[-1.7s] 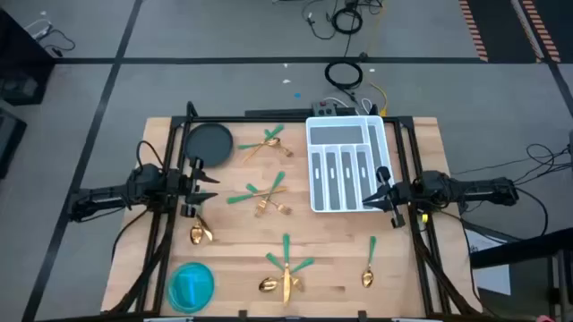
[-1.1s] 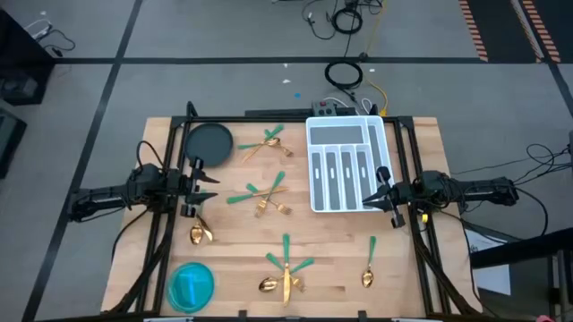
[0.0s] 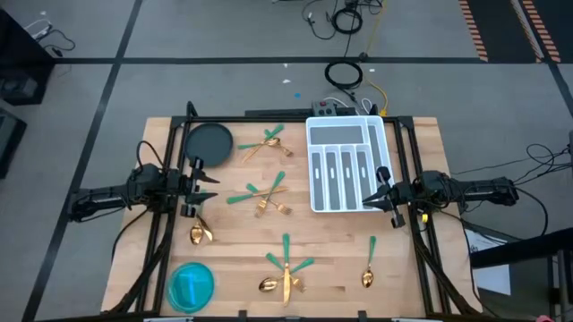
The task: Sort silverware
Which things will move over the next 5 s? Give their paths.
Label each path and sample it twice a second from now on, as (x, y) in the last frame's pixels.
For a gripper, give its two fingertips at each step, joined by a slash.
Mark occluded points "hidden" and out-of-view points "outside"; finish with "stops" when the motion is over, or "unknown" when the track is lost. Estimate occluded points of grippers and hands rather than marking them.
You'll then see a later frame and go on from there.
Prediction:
robot's left gripper: (220, 184)/(218, 196) (221, 189)/(220, 201) (200, 185)/(199, 198) (181, 178)/(177, 191) (172, 136)/(167, 145) (165, 130)/(159, 138) (233, 110)/(238, 120) (272, 159)/(273, 169) (273, 175)/(270, 185) (264, 162)/(272, 166) (266, 187)/(274, 192)
robot's right gripper: (363, 204)/(363, 202) (363, 201)/(362, 200) (368, 184)/(367, 182) (379, 171)/(378, 170) (381, 169)/(381, 168) (382, 169)/(381, 168) (380, 164)/(378, 160) (370, 171)/(369, 162) stops

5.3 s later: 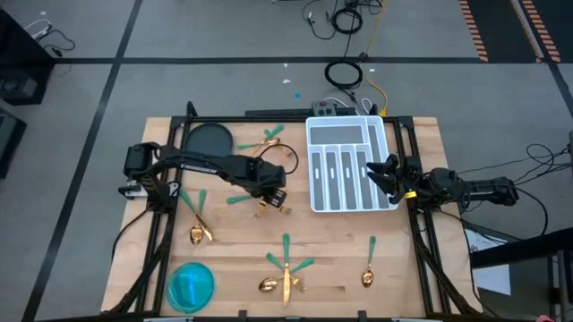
gold fork with green handle: (269, 194) (269, 194) (269, 194) (270, 195) (275, 193) (300, 174) (324, 155) (336, 152) (340, 159) (320, 156) (315, 162)
robot's left gripper: (262, 192)/(270, 196) (261, 193)/(269, 198) (261, 199)/(268, 204) (262, 202)/(267, 205) (262, 206)/(266, 209) (269, 200)/(273, 204) (314, 171)/(319, 173) (349, 162)/(352, 162) (355, 167)/(358, 165) (316, 165)/(321, 164) (311, 174)/(316, 174)
robot's right gripper: (368, 172)/(367, 164) (367, 173)/(367, 164) (367, 173)/(367, 164) (368, 173)/(367, 164) (367, 173)/(367, 164) (367, 173)/(366, 165) (368, 172)/(367, 164) (378, 167)/(374, 159) stops

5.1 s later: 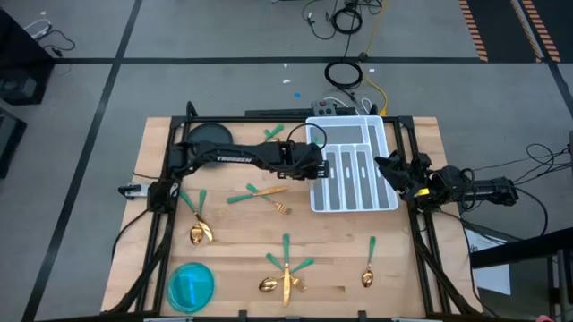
gold fork with green handle: (314, 163) (323, 166) (327, 166) (322, 161) (311, 168) (314, 170) (314, 170) (317, 174) stops
robot's left gripper: (311, 173)/(317, 173) (323, 173)/(328, 173) (332, 180)/(337, 180) (325, 172)/(327, 171) (315, 178)/(317, 176) (318, 181)/(321, 179) (316, 180)/(320, 178) (315, 180)/(321, 178) (324, 157)/(324, 156) (264, 123)/(272, 131) (263, 199)/(265, 211)

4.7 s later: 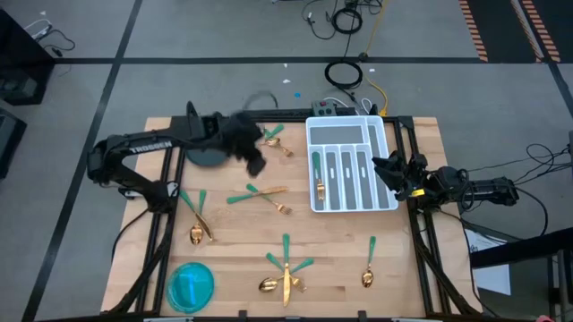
gold spoon with green handle: (370, 263) (370, 263) (370, 263) (370, 263) (370, 263) (370, 263) (370, 263) (370, 262) (368, 258) (351, 234) (343, 213)
robot's left gripper: (261, 157)/(266, 166) (261, 225)/(264, 238) (243, 236)/(248, 248) (230, 223)/(236, 235) (226, 217)/(232, 229) (227, 216)/(233, 228) (227, 215)/(234, 226) (226, 212)/(233, 223) (226, 210)/(233, 221) (226, 207)/(233, 218) (227, 201)/(234, 213)
robot's right gripper: (375, 167)/(373, 159) (374, 168)/(372, 160) (354, 198)/(352, 189) (376, 246)/(369, 235) (366, 263)/(356, 254) (378, 262)/(368, 255) (374, 264)/(364, 257) (369, 263)/(368, 263) (366, 263)/(366, 263) (342, 249)/(342, 249) (347, 179)/(347, 179)

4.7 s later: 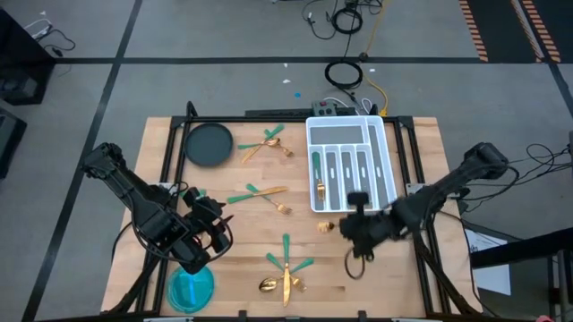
gold spoon with green handle: (344, 224) (343, 206) (342, 187) (338, 176) (329, 174) (320, 172) (329, 177) (334, 181) stops
robot's left gripper: (226, 204)/(233, 216) (227, 199)/(235, 210) (229, 195)/(237, 206) (230, 195)/(239, 205) (232, 189)/(241, 198) (234, 170)/(245, 176) (234, 172)/(245, 178) (233, 170)/(245, 177) (233, 171)/(244, 177) (234, 171)/(245, 177) (218, 162)/(228, 167)
robot's right gripper: (340, 223)/(340, 223) (349, 169)/(349, 169) (340, 169)/(340, 169) (334, 176)/(334, 176) (332, 175)/(332, 175) (334, 172)/(334, 172) (332, 178)/(332, 178) (332, 180)/(332, 180) (334, 181)/(330, 180) (328, 167)/(322, 164) (300, 105)/(302, 96)

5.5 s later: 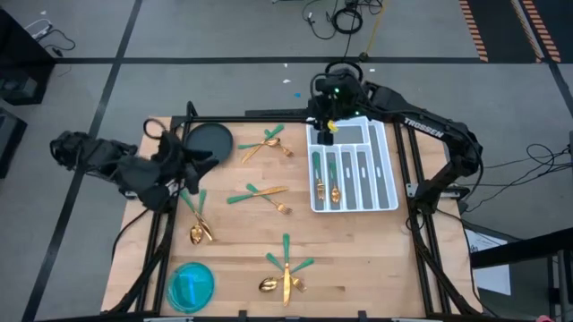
robot's left gripper: (214, 152)/(220, 159) (213, 147)/(220, 154) (212, 149)/(218, 156) (229, 139)/(238, 148) (262, 134)/(267, 140) (262, 133)/(265, 141) (263, 134)/(264, 143) (264, 138)/(265, 147) (265, 144)/(265, 145) (266, 135)/(266, 137) (267, 141)/(267, 141)
robot's right gripper: (302, 120)/(302, 112) (268, 130)/(268, 123) (254, 138)/(255, 132) (283, 148)/(282, 141) (332, 133)/(332, 124) (346, 146)/(346, 137) (348, 155)/(348, 146) (357, 157)/(357, 148) (358, 158)/(357, 148) (360, 157)/(360, 147) (345, 152)/(345, 143)

